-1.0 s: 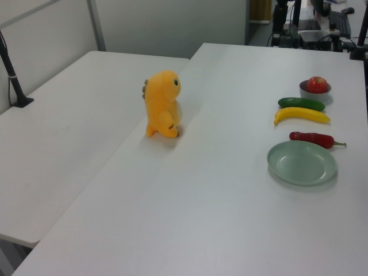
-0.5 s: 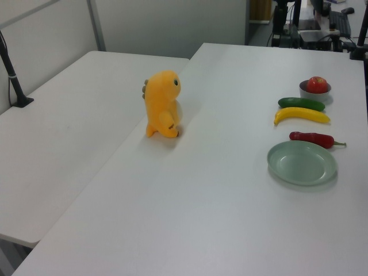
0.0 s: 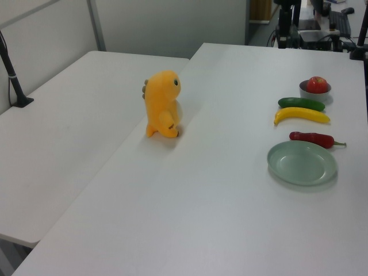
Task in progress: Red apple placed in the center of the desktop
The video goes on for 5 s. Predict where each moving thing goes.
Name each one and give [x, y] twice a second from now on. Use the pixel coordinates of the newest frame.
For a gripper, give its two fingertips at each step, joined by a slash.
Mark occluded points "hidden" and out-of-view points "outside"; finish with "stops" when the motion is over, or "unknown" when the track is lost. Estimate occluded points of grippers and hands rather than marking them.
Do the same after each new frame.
red apple: [317, 86] [317, 86] [317, 86] [317, 86] [317, 86] [317, 86] [317, 82] [310, 58] [292, 50] [257, 79] [234, 109]
gripper: [283, 38]/[282, 48] [302, 35]/[304, 43] [311, 55]/[314, 65] [317, 67]/[322, 79] [316, 74]/[322, 87] [315, 80]/[322, 91] [316, 80]/[322, 90] [310, 53]/[316, 61] [295, 37]/[301, 45] [255, 70]/[255, 80] [237, 105]/[235, 116]

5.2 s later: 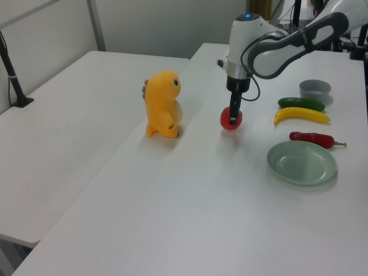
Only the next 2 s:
gripper: [235, 112]/[233, 123] [234, 111]/[232, 124] [230, 102]/[228, 115] [253, 52]/[250, 64] [293, 31]/[289, 39]

